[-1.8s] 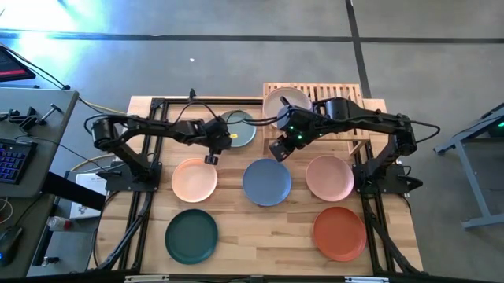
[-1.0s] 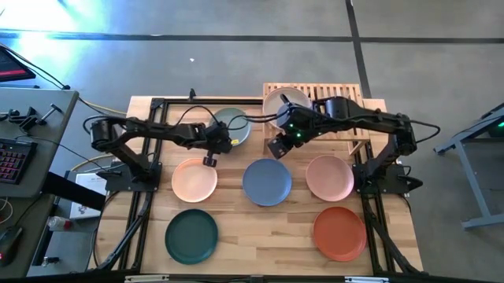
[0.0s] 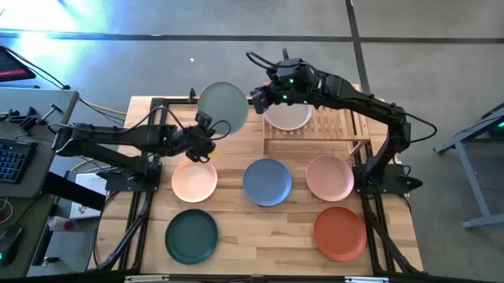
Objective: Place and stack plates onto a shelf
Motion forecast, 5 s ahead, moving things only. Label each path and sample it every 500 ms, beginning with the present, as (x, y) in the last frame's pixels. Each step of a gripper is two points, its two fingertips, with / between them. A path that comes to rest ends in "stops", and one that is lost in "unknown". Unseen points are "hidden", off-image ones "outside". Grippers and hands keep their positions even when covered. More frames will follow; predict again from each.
grey-green plate: (223, 108) (230, 108) (236, 113) (240, 116) (242, 117) (242, 119) (247, 114) (259, 101) (277, 88) (288, 92) (289, 102)
robot's left gripper: (215, 131)/(215, 131) (219, 130)/(219, 130) (227, 136)/(227, 136) (230, 138)/(230, 138) (232, 138)/(232, 138) (233, 139)/(232, 141) (233, 133)/(233, 139) (238, 125)/(238, 130) (232, 110)/(233, 115) (227, 99)/(229, 104) (224, 96)/(227, 100)
robot's right gripper: (252, 92)/(256, 89) (257, 94)/(261, 92) (261, 106)/(265, 104) (262, 106)/(266, 104) (263, 108)/(264, 108) (264, 109)/(264, 109) (268, 106)/(268, 106) (277, 95)/(277, 95) (298, 79)/(298, 79) (305, 83)/(305, 83) (305, 95)/(305, 95)

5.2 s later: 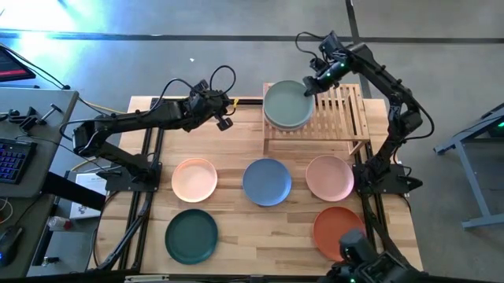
robot's left gripper: (224, 96)/(227, 100) (224, 96)/(227, 100) (224, 96)/(227, 100) (224, 96)/(227, 100) (216, 103)/(219, 107) (206, 129)/(208, 133) (203, 154)/(206, 158) (204, 170)/(206, 174) (208, 179)/(210, 183) (209, 186)/(212, 190) (212, 189)/(215, 193)
robot's right gripper: (305, 95)/(305, 95) (303, 97)/(303, 97) (303, 97)/(305, 97) (304, 88)/(308, 87) (304, 110)/(307, 108) (296, 133)/(299, 130) (285, 147)/(290, 144) (284, 163)/(288, 160) (283, 167)/(288, 164) stops

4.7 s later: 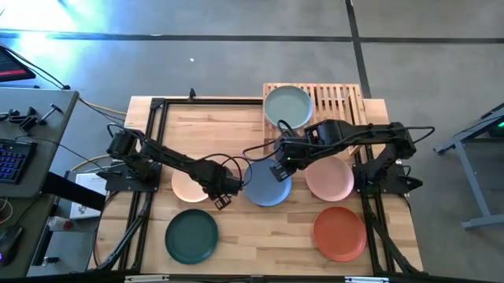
pale peach plate: (194, 180) (194, 180) (198, 178) (209, 168) (215, 159) (228, 153) (237, 147) (239, 146) (241, 145) (243, 147) (246, 149)
robot's left gripper: (212, 189)/(215, 193) (212, 189)/(215, 193) (213, 191)/(215, 194) (208, 194)/(208, 194) (204, 184)/(204, 184) (214, 171)/(214, 171) (218, 161)/(218, 161) (219, 160)/(219, 160) (222, 160)/(222, 161) (223, 162)/(223, 162) (227, 159)/(225, 164)
robot's right gripper: (283, 167)/(288, 164) (284, 169)/(288, 166) (285, 173)/(289, 170) (284, 172)/(289, 168) (274, 154)/(279, 152) (265, 132)/(270, 130) (263, 134)/(268, 132) (262, 138)/(266, 136) (263, 137)/(263, 137) (266, 139)/(266, 139) (267, 139)/(267, 139)

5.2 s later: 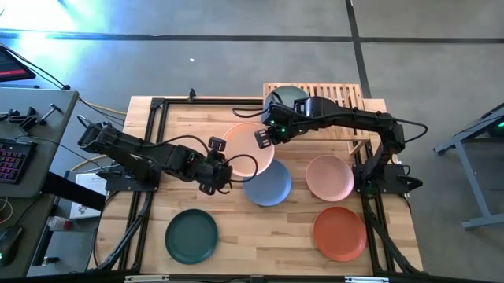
pale peach plate: (248, 149) (253, 139) (258, 128) (271, 108) (284, 103) (287, 104) stops
robot's left gripper: (227, 160)/(226, 165) (227, 166)/(226, 171) (224, 154)/(224, 159) (214, 126)/(215, 131) (206, 108)/(208, 112) (202, 99)/(205, 104) stops
robot's right gripper: (270, 138)/(270, 138) (273, 131)/(273, 131) (279, 117)/(279, 117) (292, 96)/(292, 96) (304, 89)/(304, 89) (305, 94)/(305, 94) (306, 93)/(306, 93) (308, 93)/(308, 93) (307, 93)/(307, 93) (306, 93)/(310, 92) (310, 90)/(314, 90)

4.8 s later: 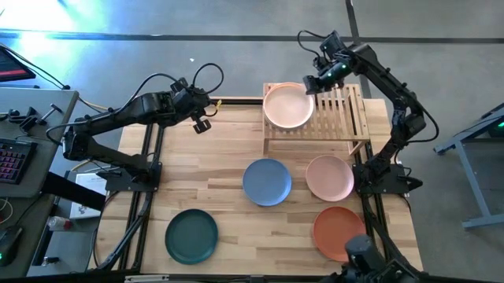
robot's left gripper: (201, 98)/(204, 103) (201, 98)/(204, 103) (203, 96)/(206, 101) (203, 97)/(206, 101) (203, 97)/(206, 101) (199, 106)/(201, 110) (199, 117)/(201, 121) (202, 123)/(204, 128) stops
robot's right gripper: (307, 93)/(310, 93) (305, 89)/(308, 89) (298, 99)/(302, 97) (297, 102)/(301, 100) (294, 94)/(299, 92) (294, 122)/(297, 119) (290, 154)/(294, 150) (303, 185)/(307, 181) (315, 199)/(319, 195) stops

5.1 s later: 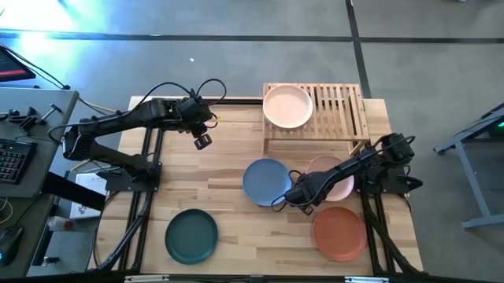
pink plate: (330, 178) (327, 178) (324, 179) (321, 175) (305, 164) (305, 123) (332, 77) (341, 75) (342, 95) (342, 109) (342, 110)
robot's right gripper: (317, 197)/(320, 194) (318, 196)/(318, 196) (315, 194)/(315, 194) (311, 189)/(311, 189) (296, 180)/(296, 180) (307, 143)/(307, 143) (330, 96)/(330, 96) (345, 93)/(345, 93) (342, 111)/(342, 111) (333, 122)/(333, 122) (330, 128)/(330, 128)

